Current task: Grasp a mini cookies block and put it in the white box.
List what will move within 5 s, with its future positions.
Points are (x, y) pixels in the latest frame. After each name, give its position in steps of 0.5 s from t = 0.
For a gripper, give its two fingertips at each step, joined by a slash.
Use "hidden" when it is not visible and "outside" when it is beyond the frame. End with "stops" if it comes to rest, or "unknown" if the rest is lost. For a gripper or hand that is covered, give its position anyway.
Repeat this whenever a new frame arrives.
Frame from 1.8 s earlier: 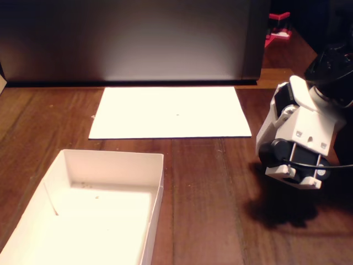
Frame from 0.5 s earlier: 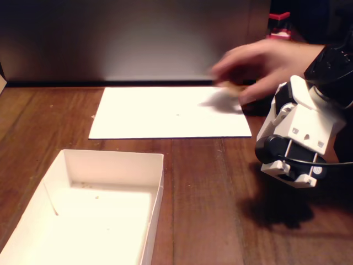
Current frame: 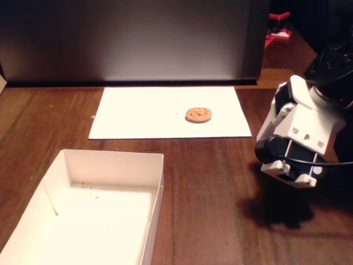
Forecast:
gripper: (268, 166)/(267, 166) (268, 166)/(267, 166) (268, 166)/(267, 166) (255, 160)/(255, 160) (230, 112)/(225, 107) (211, 24)/(200, 10) (212, 62)/(198, 54) (212, 100)/(192, 93) (207, 113)/(180, 104) (204, 117)/(178, 108) (211, 123)/(185, 116)

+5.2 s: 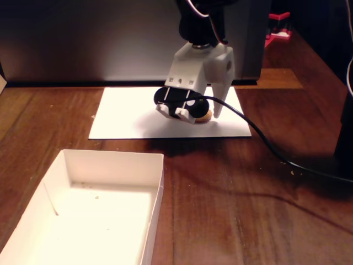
mini chocolate chip cookie: (199, 115) (199, 115) (198, 115) (196, 115) (196, 115) (195, 115) (195, 114) hidden (165, 25) (153, 68) hidden
gripper: (208, 125)/(182, 118) (204, 128)/(178, 120) (204, 127)/(181, 119) (202, 130)/(175, 121) (203, 129)/(178, 120) (203, 129)/(185, 123) (203, 130)/(186, 124) (188, 98)/(170, 90) (169, 39)/(147, 24) (151, 71)/(123, 55) (138, 167)/(106, 161)

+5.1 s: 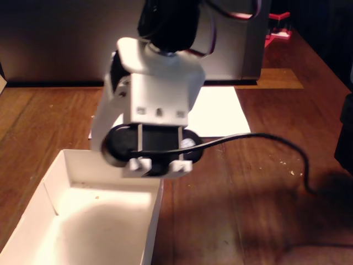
gripper: (130, 172)/(98, 166) (108, 190)/(70, 183) (116, 182)/(78, 177) (150, 114)/(150, 114) (221, 68)/(221, 68) (247, 126)/(247, 126) (243, 136)/(243, 135) (247, 147)/(246, 146) (261, 162)/(261, 162) (266, 164)/(265, 164) (266, 164)/(265, 164)

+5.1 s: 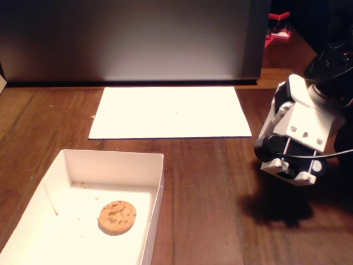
mini chocolate chip cookie: hidden hidden (211, 107) (207, 116) (206, 119) stops
gripper: (266, 164)/(265, 164) (266, 164)/(265, 164) (266, 164)/(265, 164) (266, 164)/(265, 164) (266, 164)/(265, 164) (260, 159)/(260, 159) (235, 111)/(234, 110) (236, 81)/(229, 75) (233, 104)/(220, 97) (222, 123)/(197, 112) (212, 125)/(186, 114)

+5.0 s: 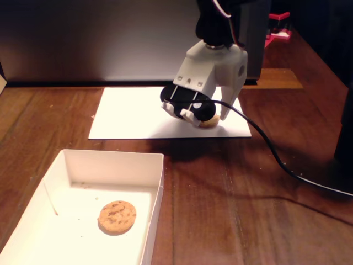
mini chocolate chip cookie: (206, 119) (206, 119) (206, 119) (205, 119) (204, 119) (204, 118) hidden (163, 51) (137, 112) (104, 151) (98, 190)
gripper: (212, 125)/(186, 114) (216, 131)/(191, 121) (217, 133)/(191, 123) (214, 135)/(190, 126) (211, 134)/(196, 127) (206, 125)/(191, 118) (182, 56)/(164, 44) (162, 61)/(138, 46) (140, 125)/(113, 115) (107, 174)/(77, 164) (107, 192)/(60, 181)

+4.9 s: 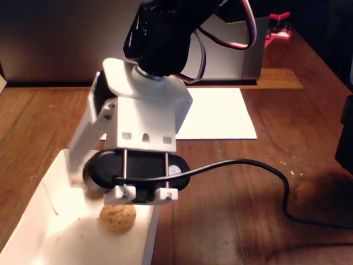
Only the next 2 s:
mini chocolate chip cookie: (117, 217) (112, 216) (107, 214) stops
mini chocolate chip cookie: (99, 185) (93, 208) (87, 231) stops
gripper: (107, 194)/(72, 187) (108, 188)/(84, 183) (147, 121)/(147, 121) (199, 56)/(199, 56) (235, 115)/(235, 115)

